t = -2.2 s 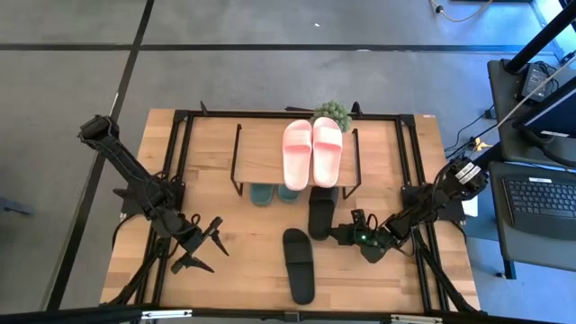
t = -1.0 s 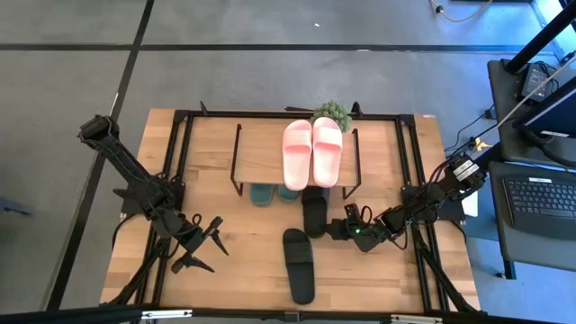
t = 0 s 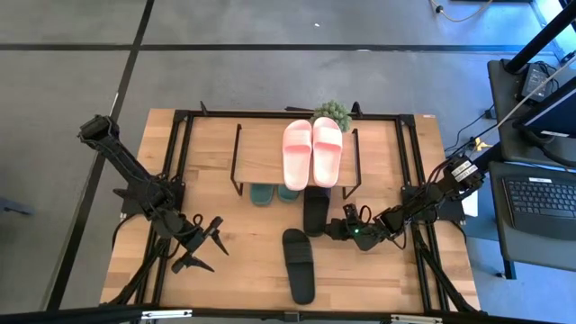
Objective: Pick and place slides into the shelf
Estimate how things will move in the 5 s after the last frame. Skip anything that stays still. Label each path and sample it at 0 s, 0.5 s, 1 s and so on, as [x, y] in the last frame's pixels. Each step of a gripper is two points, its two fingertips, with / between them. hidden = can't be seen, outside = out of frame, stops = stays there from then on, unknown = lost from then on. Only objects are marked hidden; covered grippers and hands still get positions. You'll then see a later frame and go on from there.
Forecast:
black slide sandal: [317, 207] [316, 206] [314, 205] [311, 200] [312, 195] [312, 195] [313, 196] [313, 196] [313, 196] [313, 191] [312, 185]
robot's right gripper: [317, 227]/[321, 228] [317, 231]/[321, 232] [317, 231]/[321, 227] [318, 225]/[322, 221] [315, 216]/[320, 213] [315, 220]/[320, 216] [317, 220]/[322, 216] [316, 233]/[319, 226] [313, 245]/[317, 236] [311, 237]/[315, 228] [308, 222]/[313, 214]

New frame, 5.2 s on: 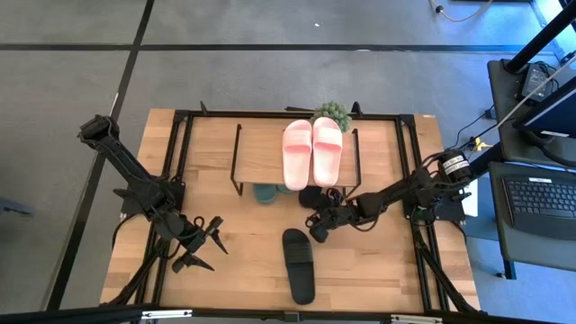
robot's left gripper: [228, 255]/[215, 270] [228, 255]/[215, 270] [228, 254]/[216, 269] [233, 246]/[223, 263] [244, 244]/[236, 260] [258, 232]/[253, 249] [267, 224]/[264, 240] [269, 213]/[272, 228] [268, 211]/[274, 225] [266, 198]/[274, 211] [268, 205]/[274, 218]
robot's right gripper: [308, 218]/[312, 210] [307, 209]/[313, 201] [305, 214]/[311, 206] [295, 248]/[297, 237] [324, 249]/[325, 235] [354, 207]/[355, 192] stops

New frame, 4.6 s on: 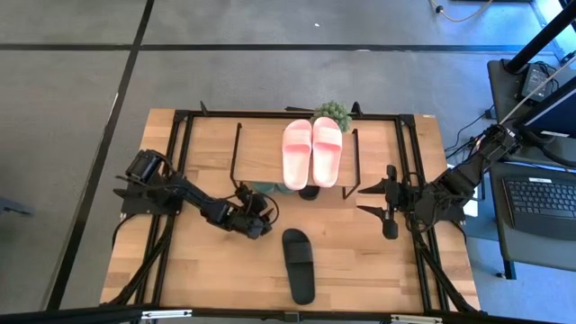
wooden shelf with black frame: [296, 158] [296, 158] [296, 158] [296, 158] [296, 158] [297, 158] [300, 157] [304, 156] stops
pink slide sandal: [327, 152] [327, 152] [327, 152] [327, 152] [327, 152] [327, 152] [330, 150] [334, 149] stops
robot's left gripper: [266, 196]/[274, 209] [270, 208]/[275, 222] [250, 190]/[254, 206] [220, 148]/[231, 161] [217, 145]/[230, 155] [219, 151]/[231, 161] [224, 153]/[236, 163] [231, 153]/[243, 162] [234, 152]/[246, 162] [237, 152]/[248, 162] [228, 149]/[239, 160]

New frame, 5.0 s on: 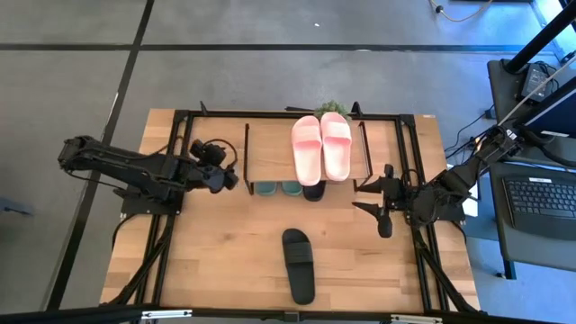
black slide sandal: [299, 265] [299, 265] [299, 265] [299, 265] [299, 265] [297, 263] [296, 261] [294, 255] [297, 253] [325, 243] [335, 230]
robot's left gripper: [228, 149]/[239, 160] [226, 175]/[230, 190] [228, 182]/[230, 198] [229, 183]/[231, 199] [231, 187]/[234, 203] [230, 193]/[232, 210] stops
robot's right gripper: [352, 203]/[354, 191] [351, 233]/[347, 218] [322, 255]/[318, 242] [301, 283]/[299, 270] [299, 274]/[299, 262] [297, 263]/[298, 251] [302, 255]/[304, 244] [295, 245]/[297, 235] [295, 238]/[295, 238] [333, 228]/[333, 228] [346, 218]/[346, 218]

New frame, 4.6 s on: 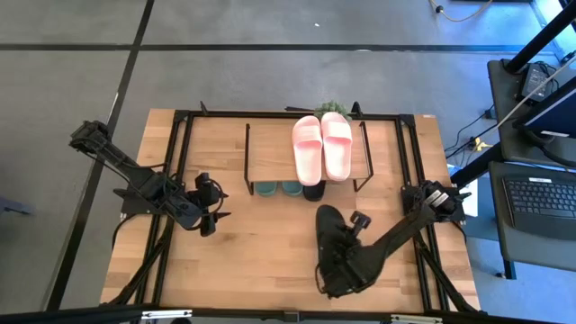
black slide sandal: [331, 240] [336, 228] [341, 215] [341, 208] [340, 206] [340, 205] [340, 205] [339, 206] [340, 204] [340, 193] [340, 182]
robot's right gripper: [336, 225]/[336, 225] [347, 216]/[347, 216] [347, 201]/[347, 201] [343, 193]/[345, 191] [342, 195]/[346, 190] [339, 202]/[345, 192] [335, 209]/[342, 199] [333, 256]/[334, 243] [334, 256]/[336, 244] [335, 237]/[337, 225] [334, 219]/[336, 207]

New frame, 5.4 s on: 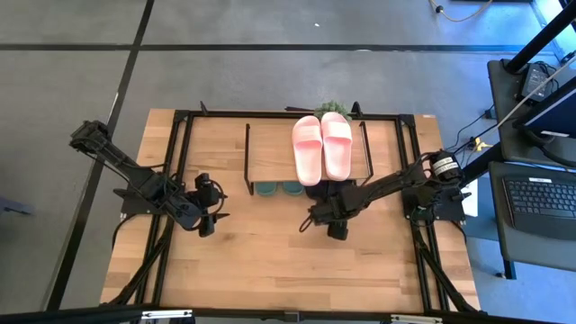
robot's left gripper: [228, 198]/[230, 214] [230, 217]/[222, 235] [222, 172]/[219, 191] [214, 160]/[213, 178] [212, 162]/[211, 179] [214, 162]/[214, 179] [221, 169]/[221, 185] [225, 173]/[225, 189] stops
robot's right gripper: [336, 218]/[338, 206] [326, 223]/[326, 209] [324, 184]/[324, 168] [342, 159]/[343, 144] [359, 156]/[361, 143] [362, 162]/[364, 149] [366, 166]/[368, 153] [367, 166]/[369, 154] [361, 170]/[363, 158] stops

